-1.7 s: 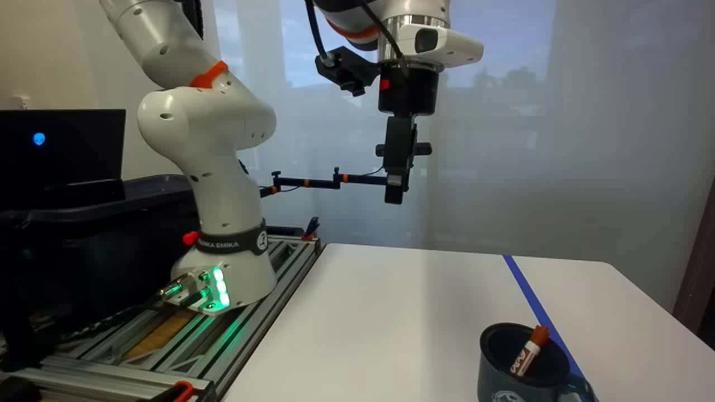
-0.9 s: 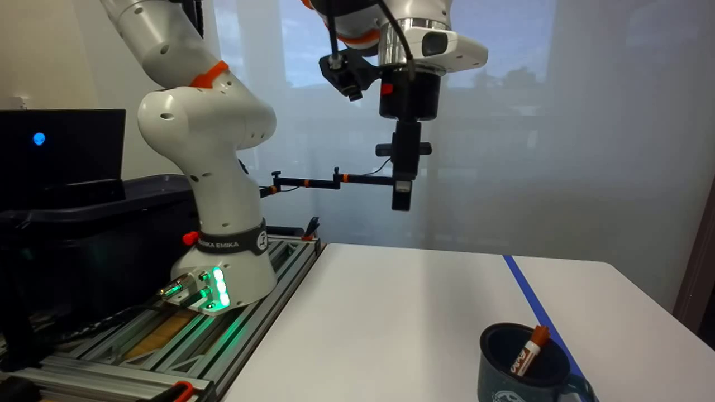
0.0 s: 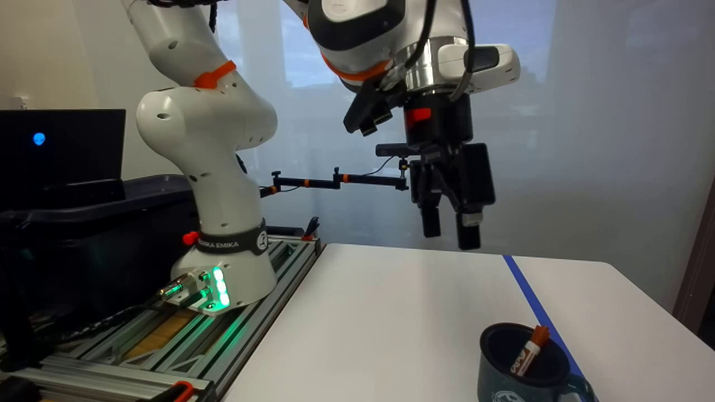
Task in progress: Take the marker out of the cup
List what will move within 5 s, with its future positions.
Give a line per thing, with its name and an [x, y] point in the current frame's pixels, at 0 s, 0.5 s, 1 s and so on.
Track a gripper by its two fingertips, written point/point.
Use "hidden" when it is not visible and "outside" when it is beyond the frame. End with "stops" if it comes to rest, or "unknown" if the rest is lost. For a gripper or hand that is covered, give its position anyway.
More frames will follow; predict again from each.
brown Expo marker: [521, 366] [521, 366] [521, 366] [521, 366] [521, 366] [521, 366] [521, 366] [521, 366] [534, 361] [547, 357] [553, 358]
dark blue mug: [530, 374] [530, 374] [530, 374] [530, 374] [530, 374] [530, 374] [530, 374] [530, 374] [539, 370] [548, 367] [552, 366]
gripper: [468, 249]/[433, 238] [546, 274]/[484, 260] [520, 286]/[466, 262] [510, 317]/[456, 282] [531, 321]/[472, 284] [542, 331]/[481, 289] [542, 340]/[483, 298] [548, 349]/[506, 319] [575, 364]/[534, 335] [603, 368]/[562, 341] [608, 364]/[571, 342]

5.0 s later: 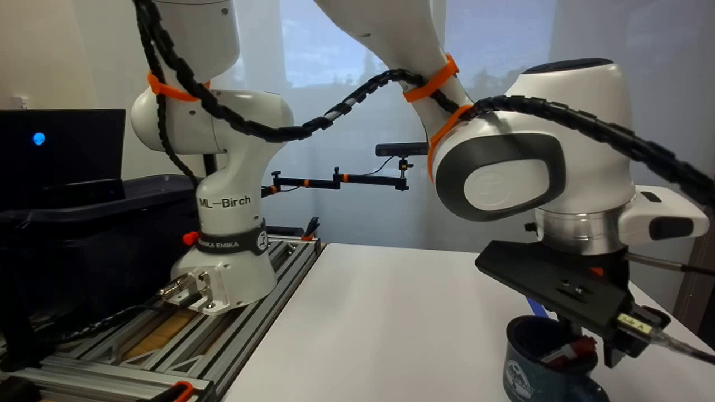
brown Expo marker: [553, 358] [551, 355] [544, 355] [537, 355] [531, 348] [526, 339] [523, 328] [536, 309] [547, 274] [555, 241] [535, 276]
dark blue mug: [552, 366] [552, 366] [549, 366] [546, 365] [543, 364] [540, 363] stops
gripper: [608, 364]/[571, 342] [594, 339]/[557, 319] [583, 336]/[545, 313] [574, 339]/[535, 315] [563, 331]/[549, 323] [558, 324]/[546, 317] [543, 296]/[532, 291] [553, 272]/[542, 269] [577, 236]/[565, 237] [566, 202]/[554, 203] [544, 239]/[533, 239]

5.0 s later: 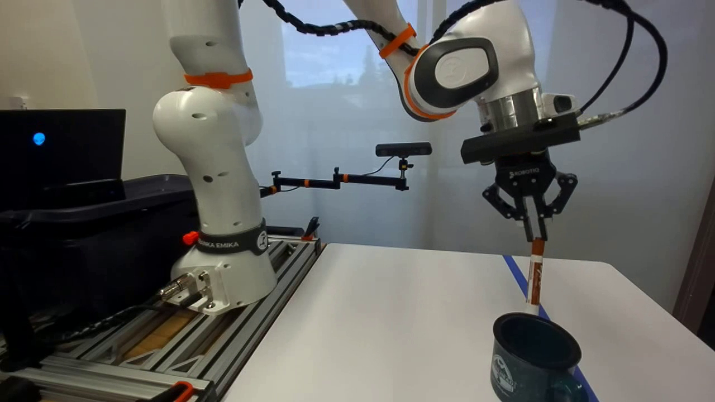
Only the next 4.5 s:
brown Expo marker: [535, 276] [524, 284] [515, 290] [513, 290] [511, 294] [541, 311] [596, 336] [595, 331] [594, 327] [593, 324]
gripper: [544, 239]/[533, 239] [534, 262]/[524, 263] [523, 263]/[514, 263] [523, 262]/[514, 262] [516, 265]/[508, 264] [512, 281]/[504, 279] [541, 279]/[517, 276] [600, 248]/[536, 243] stops

